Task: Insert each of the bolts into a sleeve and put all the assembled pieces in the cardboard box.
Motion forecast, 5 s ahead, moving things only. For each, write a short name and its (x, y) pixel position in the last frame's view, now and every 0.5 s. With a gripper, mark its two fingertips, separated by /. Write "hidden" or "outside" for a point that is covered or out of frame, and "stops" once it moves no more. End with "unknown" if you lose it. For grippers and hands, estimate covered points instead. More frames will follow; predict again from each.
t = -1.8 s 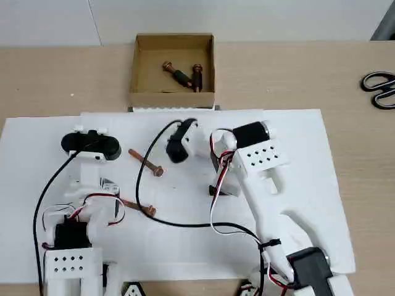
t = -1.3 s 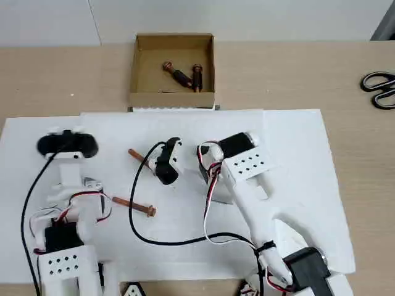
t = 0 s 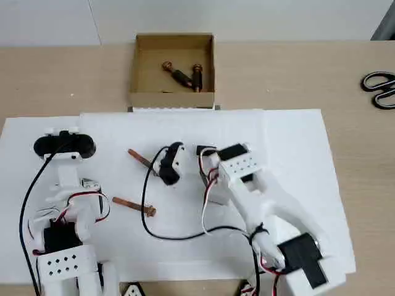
left gripper: (85, 188)/(91, 187) (82, 188)/(91, 188) (80, 189)/(91, 188) (93, 187)/(102, 195) (122, 192)/(124, 212) (130, 194)/(130, 216) (134, 196)/(133, 217) (136, 197)/(135, 217) (138, 199)/(137, 216) (139, 201)/(138, 212) (139, 185)/(140, 194)
right gripper: (214, 185)/(218, 197) (243, 161)/(250, 168) (271, 136)/(282, 138) (299, 142)/(310, 145) (324, 156)/(335, 162) (331, 162)/(342, 168) (329, 165)/(340, 172) (329, 167)/(339, 174) (330, 168)/(340, 174) (330, 167)/(341, 173) (320, 171)/(333, 175)

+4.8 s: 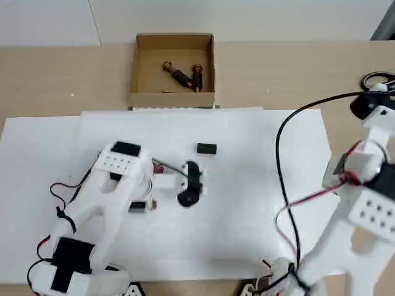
copper bolt: (136, 203) hidden (125, 139) (121, 132) (135, 142) (178, 155) (183, 154) (182, 157) (181, 160) hidden hidden
black sleeve: hidden (311, 175) (285, 182) (249, 192) (212, 187) (195, 184) (190, 181) stops
left gripper: (139, 199)/(138, 208) (138, 164)/(143, 172) (125, 136)/(136, 141) (110, 119)/(127, 118) (121, 130)/(137, 125) (167, 141)/(182, 138) (170, 140)/(186, 136) (170, 143)/(185, 140) (169, 145)/(184, 143) (164, 151)/(183, 151) (155, 158)/(184, 163)
right gripper: (331, 167)/(343, 173) (304, 176)/(318, 178) (276, 183)/(293, 182) (240, 194)/(258, 189) (202, 187)/(221, 182) (187, 188)/(203, 180) (183, 188)/(199, 179) (183, 188)/(199, 178) stops

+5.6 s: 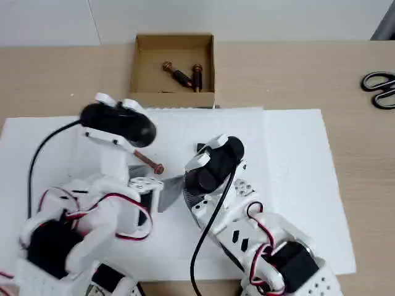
copper bolt: hidden hidden (214, 122) (196, 77) (173, 66) hidden (164, 85) stops
black sleeve: (194, 179) (204, 152) (214, 125) (196, 77) (173, 65) hidden (159, 83) stops
left gripper: (146, 166)/(184, 176) (124, 172)/(151, 180) (103, 177)/(118, 183) (105, 181)/(120, 188) (107, 185)/(122, 192) (107, 186)/(122, 192) (107, 186)/(122, 192) (107, 186)/(122, 192) (98, 184)/(114, 189) (82, 180)/(99, 184) (71, 181)/(89, 184)
right gripper: (186, 184)/(202, 175) (197, 156)/(211, 149) (207, 128)/(220, 123) (190, 81)/(202, 77) (168, 69)/(179, 64) (161, 73)/(178, 67) (171, 89)/(187, 82) (184, 115)/(197, 124) (193, 130)/(203, 149) (197, 133)/(206, 152) (197, 136)/(205, 154)

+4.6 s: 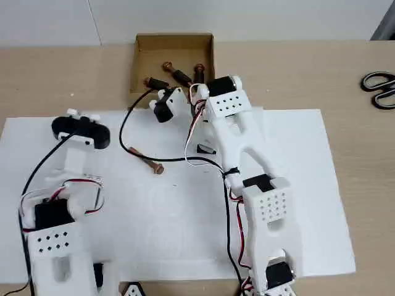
left gripper: (78, 179)/(96, 183) (69, 181)/(87, 184) (69, 181)/(87, 184) (69, 181)/(87, 184) (69, 181)/(87, 184) (69, 181)/(87, 184) (67, 180)/(85, 183) (64, 180)/(83, 182) (62, 179)/(81, 181) (69, 159)/(88, 165) (99, 143)/(112, 158)
right gripper: (198, 134)/(206, 152) (197, 137)/(204, 154) (199, 142)/(204, 154) (201, 141)/(206, 153) (204, 140)/(209, 152) (207, 139)/(212, 150) (210, 132)/(215, 142) (213, 124)/(219, 134) (216, 117)/(222, 126) (269, 133)/(279, 136) (299, 176)/(312, 178)

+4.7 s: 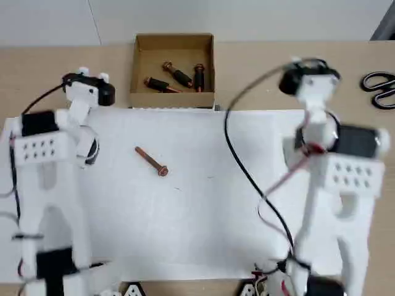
copper bolt: (152, 162) (152, 162) (152, 162) (152, 162) (151, 162) (150, 163) (151, 162) (152, 162) (152, 161) hidden (132, 136)
black sleeve: hidden hidden hidden hidden hidden hidden hidden hidden hidden (298, 178) (290, 188)
left gripper: (73, 149)/(91, 158) (116, 139)/(126, 158) (143, 139)/(143, 162) (146, 143)/(146, 164) (149, 149)/(148, 167) (153, 158)/(152, 167) (157, 157)/(155, 166) (160, 157)/(159, 166) (160, 152)/(160, 161) (146, 133)/(153, 139) (131, 126)/(143, 128)
right gripper: (291, 147)/(302, 149) (305, 195)/(318, 198) (305, 199)/(318, 201) (305, 199)/(318, 201) (305, 199)/(318, 201) (305, 199)/(318, 201) (305, 199)/(318, 201) (305, 199)/(318, 201) (303, 196)/(316, 198) (292, 185)/(307, 185) (280, 191)/(298, 189)

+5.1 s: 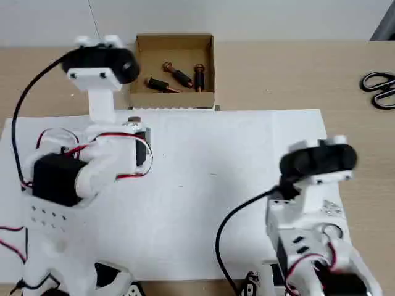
copper bolt: (132, 136) (135, 141) (180, 134) (184, 141) (193, 147) (194, 150) (191, 145) (190, 147) (191, 150) (193, 150) (190, 148)
black sleeve: (288, 191) (232, 184) (210, 181) (197, 181) (201, 176) (201, 178) (202, 176) (202, 176) (202, 176) stops
left gripper: (128, 125)/(141, 126) (120, 123)/(137, 120) (164, 118)/(180, 113) (169, 123)/(185, 120) (178, 129)/(195, 126) (180, 131)/(197, 128) (176, 126)/(193, 123) (176, 128)/(192, 125) (177, 131)/(194, 128) (180, 131)/(197, 129) (177, 128)/(193, 126)
right gripper: (278, 193)/(296, 191) (223, 187)/(241, 181) (201, 184)/(218, 177) (189, 186)/(206, 177) (193, 181)/(210, 172) stops

